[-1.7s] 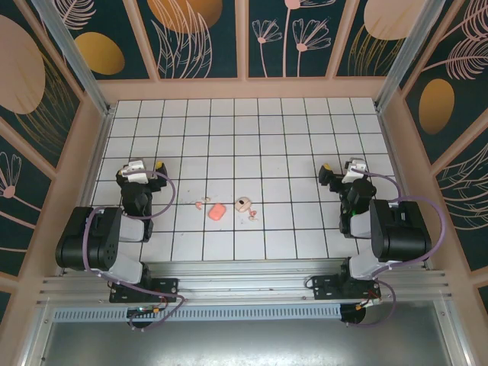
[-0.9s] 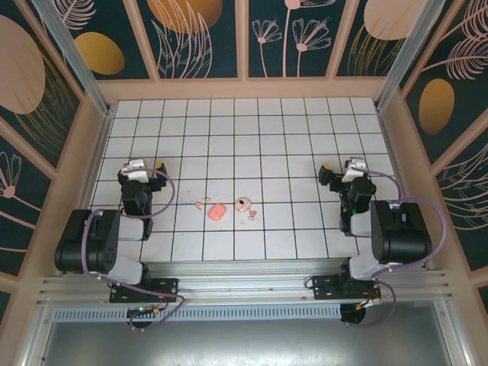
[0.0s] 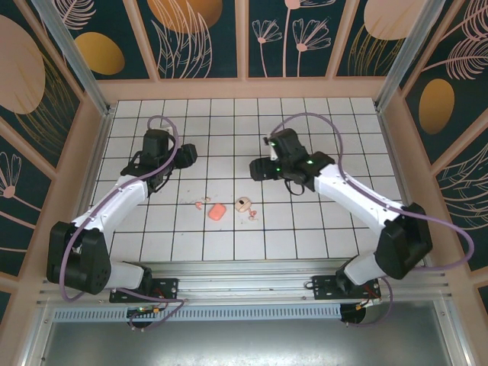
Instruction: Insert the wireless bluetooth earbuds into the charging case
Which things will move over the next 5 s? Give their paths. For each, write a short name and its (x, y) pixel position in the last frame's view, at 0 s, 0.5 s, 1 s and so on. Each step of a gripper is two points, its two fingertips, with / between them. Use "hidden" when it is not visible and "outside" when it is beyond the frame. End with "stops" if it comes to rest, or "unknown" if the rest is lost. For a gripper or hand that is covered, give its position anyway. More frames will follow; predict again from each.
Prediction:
round beige charging case: (242, 204) hidden hidden hidden hidden (243, 182) (236, 184) (233, 182) (232, 176) (232, 170) (232, 164)
robot's left gripper: (175, 153)/(192, 150) (175, 172)/(191, 169) (176, 172)/(192, 169) (177, 173)/(193, 170) (184, 174)/(198, 172) (199, 166)/(211, 166) (213, 172)/(221, 174) (219, 179)/(226, 182) (221, 181)/(226, 183) (227, 180)/(229, 181) (230, 165)/(231, 167)
robot's right gripper: (256, 169)/(277, 166) (242, 215)/(258, 203) (237, 213)/(253, 200) (240, 208)/(252, 198) (241, 203)/(251, 195) (240, 184)/(251, 176) (232, 188)/(241, 175) (226, 188)/(234, 174) (220, 187)/(227, 172) (224, 188)/(235, 169) (251, 169)/(259, 156)

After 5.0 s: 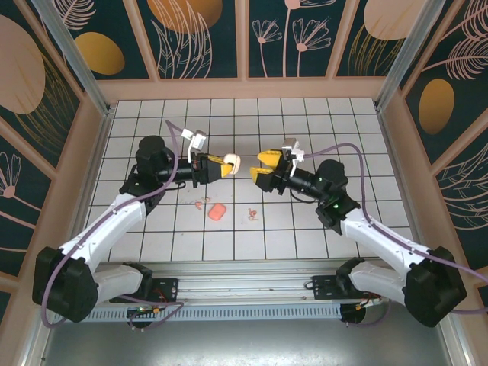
round beige charging case: (232, 164) (235, 166) (237, 167) (240, 169) (241, 170) (251, 172) (256, 170) (247, 176) (237, 183) stops
robot's left gripper: (230, 165)/(231, 167) (234, 166)/(234, 168) (239, 173)/(239, 176) (240, 171)/(239, 174) (239, 166)/(240, 176) (230, 161)/(237, 172) (226, 170)/(231, 181) (221, 171)/(225, 185) (226, 176)/(228, 188) (229, 180)/(230, 190) (230, 184)/(231, 190)
robot's right gripper: (251, 169)/(258, 157) (246, 169)/(246, 158) (244, 168)/(243, 159) (241, 170)/(240, 164) (243, 170)/(242, 166) (252, 173)/(254, 168) (256, 172)/(258, 166) (247, 175)/(249, 170) (236, 186)/(236, 180) (235, 189)/(235, 183) (234, 190)/(233, 184)

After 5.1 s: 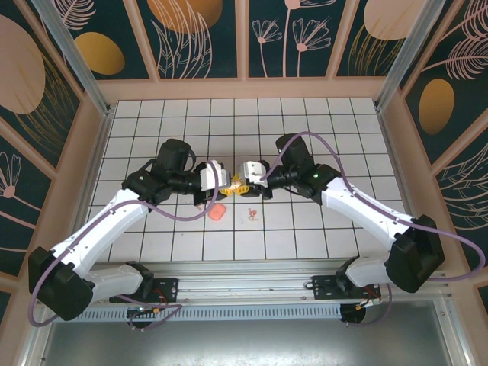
round beige charging case: (236, 183) (239, 189) (245, 183) (244, 180) (241, 184) (238, 188) (237, 190) (236, 190) (237, 188) (238, 186) (224, 174)
robot's left gripper: (230, 185)/(231, 190) (234, 188)/(235, 193) (238, 182)/(239, 187) (238, 180)/(239, 184) (231, 181)/(233, 197) (231, 186)/(232, 201) (231, 187)/(232, 199) (231, 189)/(232, 195) (231, 188)/(232, 194) (233, 189)/(234, 195) (223, 180)/(226, 183)
robot's right gripper: (234, 190)/(234, 183) (254, 191)/(253, 175) (251, 195)/(249, 179) (249, 184)/(248, 180) (243, 193)/(243, 188) (243, 191)/(243, 187) (241, 194)/(241, 189) (240, 195)/(239, 190) (241, 189)/(240, 176) (248, 172)/(250, 161) (262, 163)/(268, 157)

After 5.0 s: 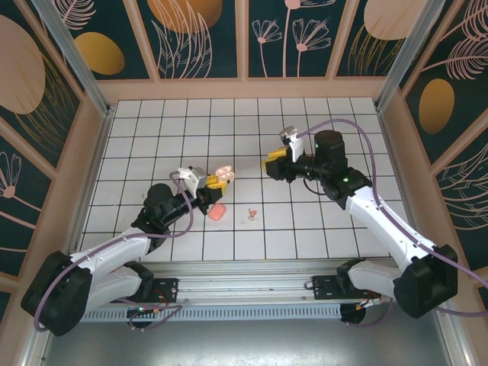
round beige charging case: (224, 174) (196, 168) (195, 167) (193, 167) (192, 167) (191, 169) (192, 170) (195, 170) (199, 170) (211, 175) (225, 178)
robot's left gripper: (222, 179)/(225, 183) (196, 174)/(200, 175) (194, 173)/(197, 174) (195, 174)/(198, 174) (193, 174)/(196, 175) (192, 176)/(196, 177) (192, 177)/(196, 178) (193, 177)/(196, 178) (193, 177)/(197, 178) (210, 180)/(213, 182) (224, 183)/(226, 187)
robot's right gripper: (262, 163)/(269, 157) (251, 210)/(258, 207) (247, 219)/(254, 216) (245, 223)/(252, 221) (251, 205)/(259, 202) (247, 221)/(254, 217) (247, 226)/(253, 221) (245, 225)/(250, 222) (246, 224)/(249, 222) (249, 190)/(251, 189) (249, 163)/(251, 162)

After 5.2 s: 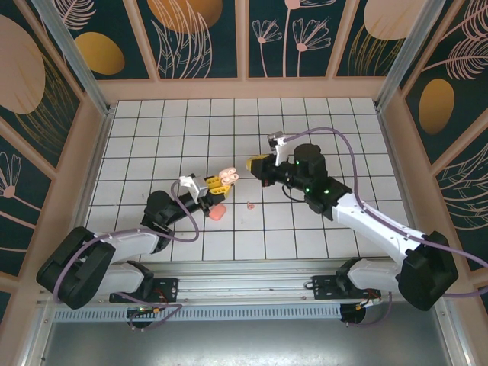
round beige charging case: (228, 176) (228, 173) (227, 172) (226, 172) (226, 172) (225, 171) stops
robot's right gripper: (249, 161)/(250, 161) (239, 164)/(240, 163) (238, 165)/(239, 164) (236, 165)/(237, 164) (235, 167)/(236, 165) (233, 170)/(236, 167) (232, 175)/(237, 168) (238, 171)/(243, 164) (236, 168)/(239, 165) (232, 171)/(233, 169) (230, 175)/(232, 171)

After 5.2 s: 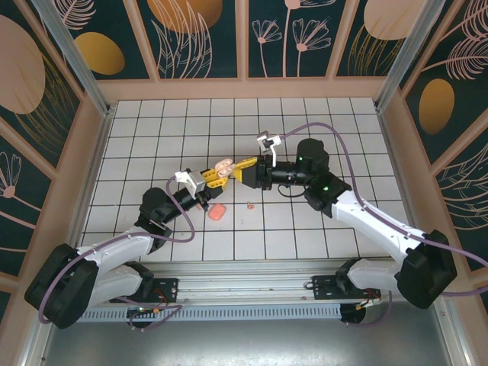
round beige charging case: (224, 168) (224, 168) (223, 167) (223, 167) (204, 155) (181, 154) (168, 157) (159, 160) stops
beige earbud: (230, 169) (230, 169) (228, 169) (228, 169) (208, 156) (185, 153) (171, 154) (162, 157) stops
robot's left gripper: (223, 173)/(226, 177) (223, 173)/(226, 177) (222, 172)/(225, 176) (222, 173)/(225, 177) (205, 161)/(209, 164) (180, 158)/(183, 159) (165, 166)/(167, 165) (161, 165)/(163, 164) stops
robot's right gripper: (234, 172)/(236, 168) (235, 168)/(238, 165) (233, 169)/(235, 167) (228, 174)/(230, 172) (230, 174)/(233, 172) (211, 180)/(216, 177) (194, 186)/(201, 183) (194, 198)/(202, 193) (204, 197)/(212, 193) (205, 201)/(212, 197) (208, 200)/(212, 197)

